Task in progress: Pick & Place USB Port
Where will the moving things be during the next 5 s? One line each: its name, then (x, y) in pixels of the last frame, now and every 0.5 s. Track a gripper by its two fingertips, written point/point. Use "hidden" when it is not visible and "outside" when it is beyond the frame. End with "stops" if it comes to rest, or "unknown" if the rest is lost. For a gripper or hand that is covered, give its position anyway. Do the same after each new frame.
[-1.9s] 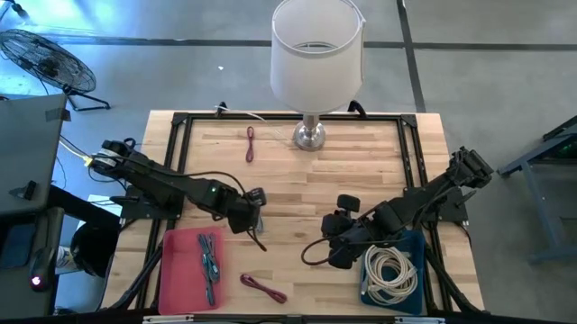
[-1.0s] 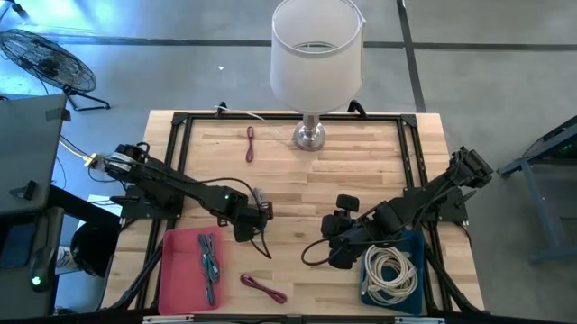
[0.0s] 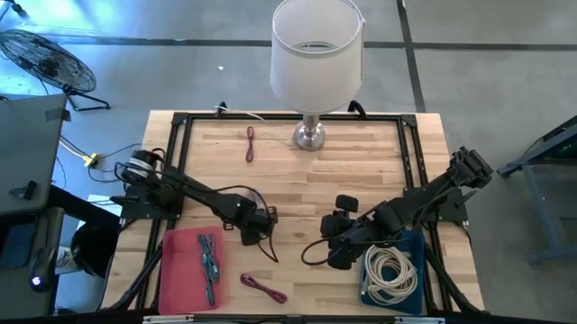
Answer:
gray USB cable: (258, 212) (252, 206) (233, 209) hidden hidden hidden (194, 274) stops
robot's left gripper: (262, 219)/(256, 220) (256, 210)/(255, 210) (235, 215)/(234, 216) (204, 248)/(203, 249) (194, 265)/(193, 266) (204, 260)/(199, 268) (221, 211)/(216, 219) (244, 166)/(240, 174) (245, 142)/(246, 150) (247, 134)/(251, 141) (251, 144)/(254, 151)

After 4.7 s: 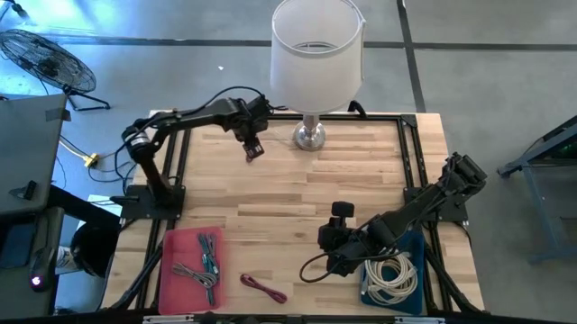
robot's left gripper: (250, 138)/(253, 145) (250, 146)/(254, 152) (250, 147)/(253, 153) (250, 147)/(253, 153) (251, 151)/(254, 157) (250, 154)/(251, 157) (241, 157)/(241, 157) (245, 156)/(245, 156) (253, 152)/(252, 154) (253, 148)/(252, 159) (248, 156)/(248, 166)

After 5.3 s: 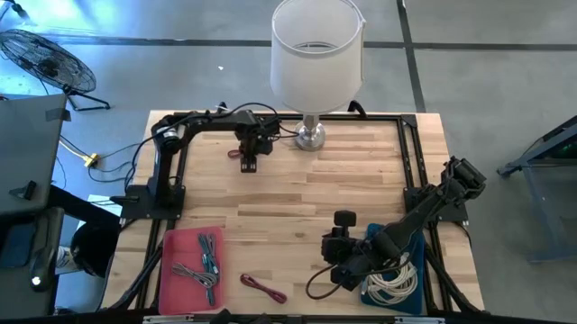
maroon USB cable: (246, 152) (246, 152) (246, 152) (246, 152) (246, 152) (246, 152) (246, 153) (245, 153) (240, 163) (229, 184) hidden
robot's left gripper: (247, 159)/(247, 165) (240, 167)/(240, 167) (245, 158)/(245, 158) (248, 148)/(247, 153) (250, 146)/(248, 156) (250, 147)/(249, 157) (250, 147)/(249, 156) (246, 155)/(246, 156) (240, 164)/(240, 164) (231, 184)/(231, 184) (202, 223)/(202, 224)

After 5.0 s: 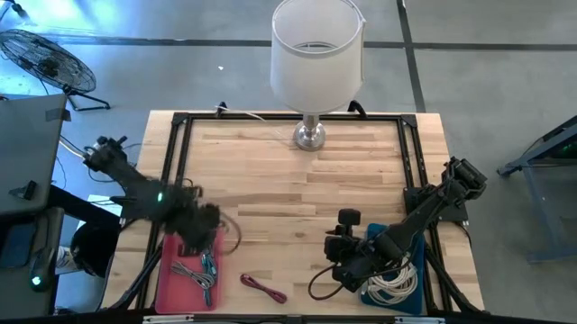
robot's left gripper: (202, 223)/(202, 224) (198, 271)/(198, 272) (196, 271)/(196, 275) (201, 269)/(199, 277) (219, 279)/(212, 286) (254, 233)/(250, 241) (248, 232)/(242, 241) (250, 230)/(244, 239) (244, 246)/(237, 255) (253, 255)/(247, 265) (249, 273)/(242, 282)

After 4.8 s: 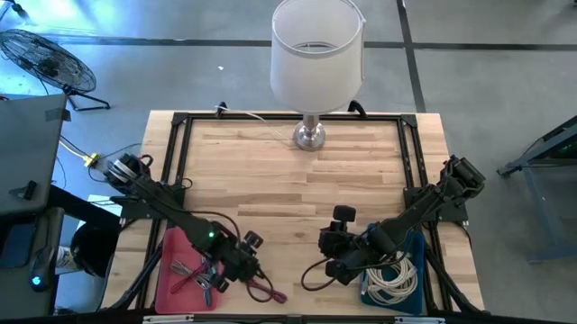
robot's left gripper: (252, 265)/(245, 274) (250, 271)/(244, 280) (258, 272)/(252, 281) (258, 273)/(253, 283) (256, 277)/(251, 287) (256, 277)/(251, 287) (254, 279)/(250, 289) (255, 277)/(251, 287) (256, 281)/(252, 290) (255, 286)/(254, 288) (256, 284)/(256, 285)
robot's right gripper: (320, 240)/(322, 231) (320, 242)/(321, 232) (322, 248)/(323, 238) (324, 255)/(325, 246) (325, 258)/(325, 249) (325, 262)/(325, 252) (326, 263)/(326, 253) (326, 266)/(326, 256) (327, 271)/(327, 261) stops

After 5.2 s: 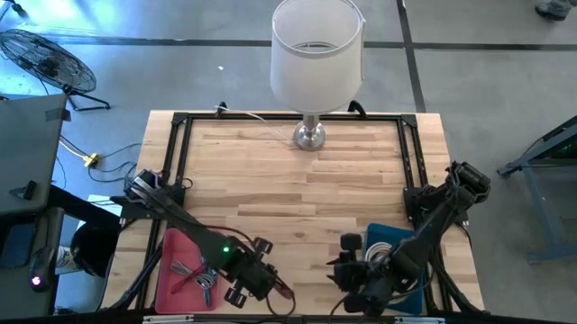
maroon USB cable: (271, 280) (261, 243) hidden hidden hidden (197, 257) hidden hidden hidden (197, 257) (197, 257)
robot's left gripper: (260, 277)/(260, 277) (246, 238)/(246, 238) (193, 247)/(193, 247) (171, 269)/(171, 269) (174, 271)/(174, 271) (183, 263)/(182, 264) (195, 251)/(191, 256) (211, 235)/(203, 245) (244, 200)/(241, 202) (236, 153)/(236, 153) (230, 136)/(230, 136)
robot's right gripper: (329, 276)/(328, 265) (332, 280)/(331, 269) (332, 277)/(331, 267) (324, 272)/(324, 262) (322, 276)/(322, 266) (322, 276)/(322, 266) (322, 276)/(322, 266) (322, 276)/(321, 266) (312, 252)/(312, 246) (342, 183)/(342, 183) (386, 144)/(386, 144)

